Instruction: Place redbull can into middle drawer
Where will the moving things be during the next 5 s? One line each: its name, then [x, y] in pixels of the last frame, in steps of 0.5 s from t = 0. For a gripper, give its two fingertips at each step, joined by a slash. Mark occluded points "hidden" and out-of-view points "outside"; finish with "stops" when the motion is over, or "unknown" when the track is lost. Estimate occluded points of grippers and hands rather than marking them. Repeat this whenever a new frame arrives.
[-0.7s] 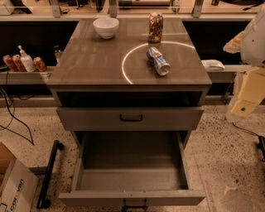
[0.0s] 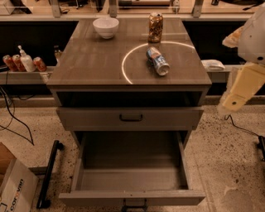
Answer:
blue and silver Red Bull can: [158, 61] [158, 61] [158, 61] [158, 61] [158, 61] [158, 61] [158, 61] [158, 61] [158, 61] [156, 60] [152, 58]
robot gripper with yellow fingers: [222, 113]/[224, 43] [204, 98]/[216, 37] [194, 95]/[211, 39] [181, 100]/[200, 50] [161, 99]/[183, 60] [147, 94]/[171, 63] [145, 89]/[168, 63] [147, 85]/[169, 60] [148, 78]/[168, 57] [149, 71]/[164, 55] [152, 68]/[161, 56]

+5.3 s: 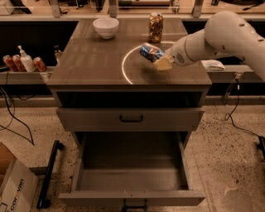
blue and silver Red Bull can: [155, 55] [155, 55] [150, 78] [141, 111] [132, 145] [128, 162] [127, 172] [129, 177] [130, 182] [130, 178] [130, 171]
robot gripper with yellow fingers: [155, 65]/[164, 53] [158, 67]/[167, 52] [154, 90]/[163, 74] [147, 124]/[155, 106] [140, 158]/[148, 138] [133, 174]/[142, 158] [131, 183]/[140, 167] [132, 187]/[141, 173] [133, 192]/[142, 178] [133, 187]/[141, 175] [132, 181]/[140, 170]

